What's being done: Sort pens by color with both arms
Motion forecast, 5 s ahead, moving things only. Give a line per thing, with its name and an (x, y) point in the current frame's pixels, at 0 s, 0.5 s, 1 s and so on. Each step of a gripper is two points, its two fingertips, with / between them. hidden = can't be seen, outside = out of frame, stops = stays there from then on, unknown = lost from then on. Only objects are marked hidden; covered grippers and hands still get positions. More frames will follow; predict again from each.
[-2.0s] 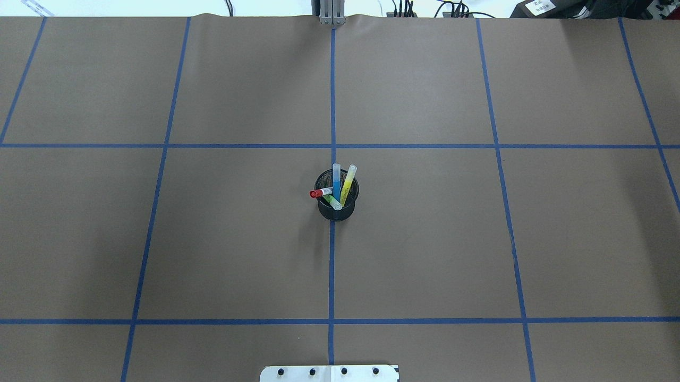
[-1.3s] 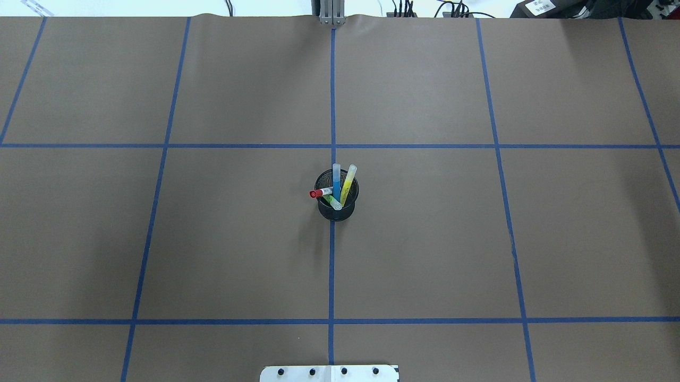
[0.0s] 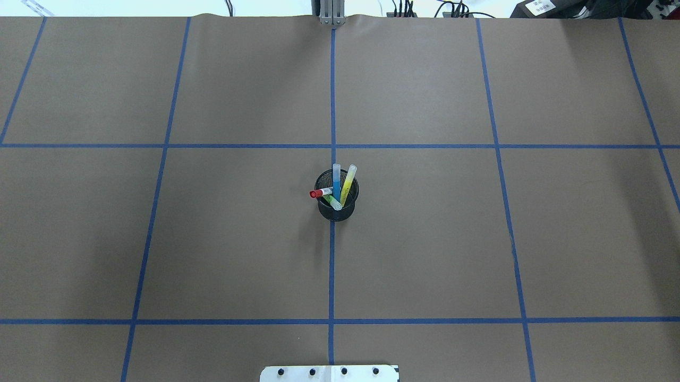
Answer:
robot's right gripper: outside outside (674, 78)/outside (597, 52)/(637, 69) (499, 64)/(539, 83) (427, 87)/(468, 107) (383, 125)/(426, 138) (366, 121)/(412, 133) (345, 114)/(392, 123) (321, 127)/(360, 134) (319, 153)/(350, 158)

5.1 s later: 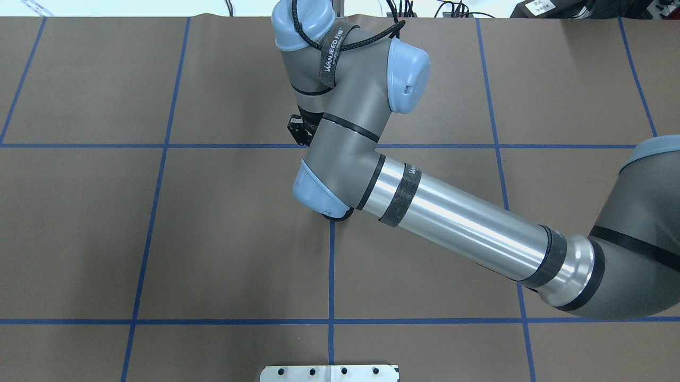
robot's right gripper: (319, 154)/(350, 160) (317, 158)/(343, 163) (324, 169)/(345, 173) (323, 169)/(343, 172) (326, 170)/(346, 171) (329, 168)/(346, 169) (331, 165)/(347, 166) (328, 162)/(341, 162) (326, 162)/(339, 162) (327, 165)/(341, 166) (332, 169)/(346, 169)

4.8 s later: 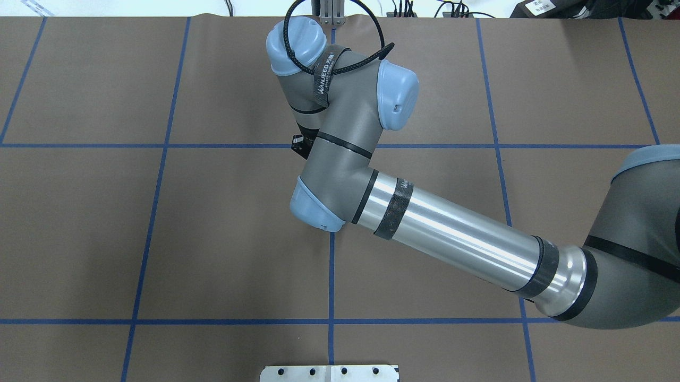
blue pen: hidden hidden hidden hidden hidden hidden hidden hidden (372, 155) (411, 147) (457, 138)
robot's right gripper: (329, 168)/(344, 168) (330, 169)/(344, 169) (335, 172)/(345, 172) (337, 173)/(345, 173) (335, 175)/(343, 175) (335, 173)/(343, 173) (340, 162)/(349, 162) (350, 157)/(359, 157) (372, 134)/(381, 135) (423, 123)/(432, 123) (478, 113)/(487, 113)

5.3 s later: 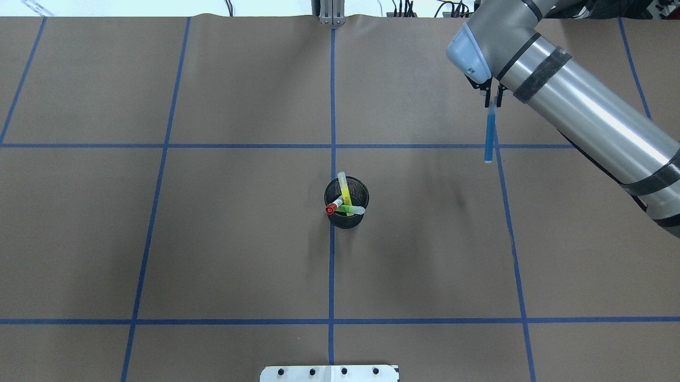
blue pen: (490, 132) (483, 134) (476, 137) (470, 140) (465, 150) (461, 162) (456, 167) (452, 170) stops
robot's left gripper: outside outside outside outside outside outside outside outside outside (11, 112)/(56, 106) (89, 138)/(130, 130)
robot's right gripper: (487, 107)/(496, 107) (481, 113)/(490, 113) (471, 114)/(479, 114) (464, 115)/(472, 114) (463, 127)/(470, 126) (457, 141)/(464, 141) (451, 146)/(458, 145) (448, 147)/(462, 146) (446, 133)/(469, 132) (493, 82)/(536, 84) (578, 43)/(630, 50)

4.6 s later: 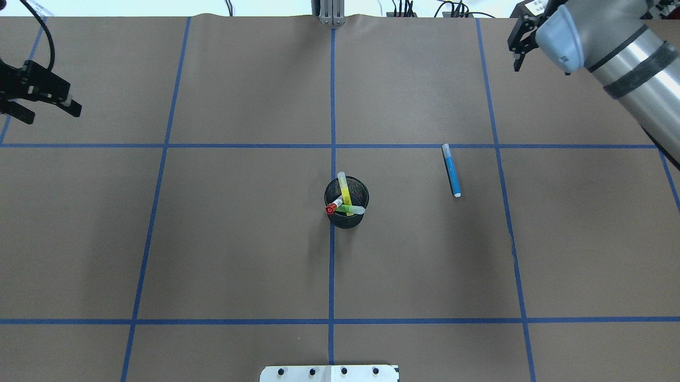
robot's left gripper: (34, 119)/(78, 113) (112, 144)/(153, 136) (171, 166)/(212, 156) (226, 186)/(266, 177) (268, 203)/(306, 194) (295, 217)/(333, 207) (313, 215)/(350, 205) (319, 210)/(346, 202) (324, 215)/(347, 208) (326, 211)/(345, 207) (324, 208)/(339, 205)
robot's right gripper: (516, 71)/(562, 74) (607, 37)/(660, 46) (647, 43)/outside (661, 57)/outside (659, 65)/outside (659, 62)/outside (669, 74)/outside (669, 74)/outside (679, 80)/outside outside outside

